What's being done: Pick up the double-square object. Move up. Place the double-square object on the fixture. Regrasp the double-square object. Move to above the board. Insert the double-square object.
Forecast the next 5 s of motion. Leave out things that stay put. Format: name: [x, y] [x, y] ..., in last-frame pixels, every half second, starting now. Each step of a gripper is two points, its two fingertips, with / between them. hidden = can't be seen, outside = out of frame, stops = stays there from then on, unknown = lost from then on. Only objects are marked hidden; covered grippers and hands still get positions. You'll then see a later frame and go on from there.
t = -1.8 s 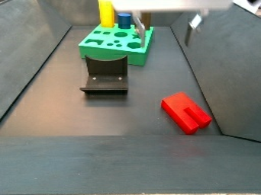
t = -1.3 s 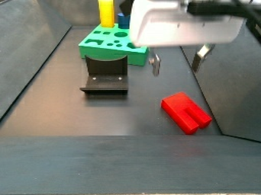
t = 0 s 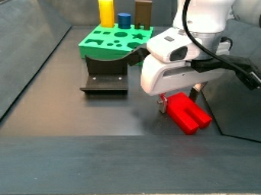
red double-square block: [186, 112] [187, 111] [186, 110] [189, 101] [192, 91] [199, 74] [203, 53] [182, 34] [161, 20] [142, 16] [127, 22]
gripper: [164, 110]/[189, 101] [170, 106]/[181, 102] [169, 105]/[181, 101] [169, 100]/[181, 97] [172, 85]/[184, 82] [175, 68]/[189, 66] [182, 47]/[197, 45] [165, 26]/[182, 26] [148, 17]/[164, 17] [133, 13]/[148, 13] [118, 18]/[133, 19]

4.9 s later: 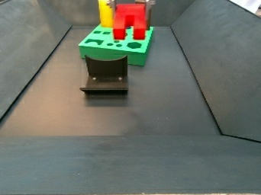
red double-square block: [130, 21] [114, 26] [106, 29] [106, 46] [106, 66] [105, 70] stops
gripper: [121, 17]/[136, 18] [106, 18]/[122, 19] [96, 17]/[112, 18] [98, 35]/[113, 35] [98, 59]/[112, 58] [98, 60]/[111, 59] [88, 54]/[118, 54] [84, 31]/[117, 31] [83, 8]/[117, 7] [85, 6]/[119, 4] [85, 8]/[119, 5]

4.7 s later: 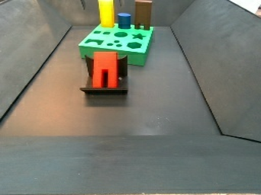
red double-square block: [105, 70] [105, 70] [105, 70] [105, 70] [105, 70] [105, 70] [105, 70] [105, 70] [106, 69] [107, 66] [105, 49]
gripper: [85, 7]/[119, 4] [85, 9]/[119, 5] [85, 8]/[120, 5] [85, 6]/[122, 5] [85, 5]/[122, 3] [89, 22]/[124, 19] [92, 47]/[124, 43] [93, 63]/[123, 61] [93, 64]/[122, 62] [100, 60]/[114, 59] [97, 40]/[113, 38]

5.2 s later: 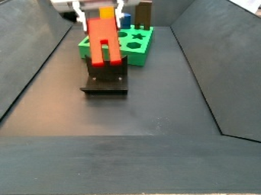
red double-square block: [104, 41] [99, 12] [96, 2] hidden hidden hidden hidden hidden hidden [116, 0] [109, 0]
gripper: [95, 31]/[112, 29] [89, 1]/outside outside outside outside outside outside outside outside outside outside

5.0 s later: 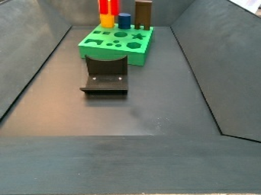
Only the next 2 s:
red double-square block: [109, 0] [105, 10] [101, 17] [99, 19] [100, 22]
gripper: outside [98, 3]/[108, 4] [94, 11]/[104, 12] [92, 12]/[102, 13] [94, 19]/[104, 20]

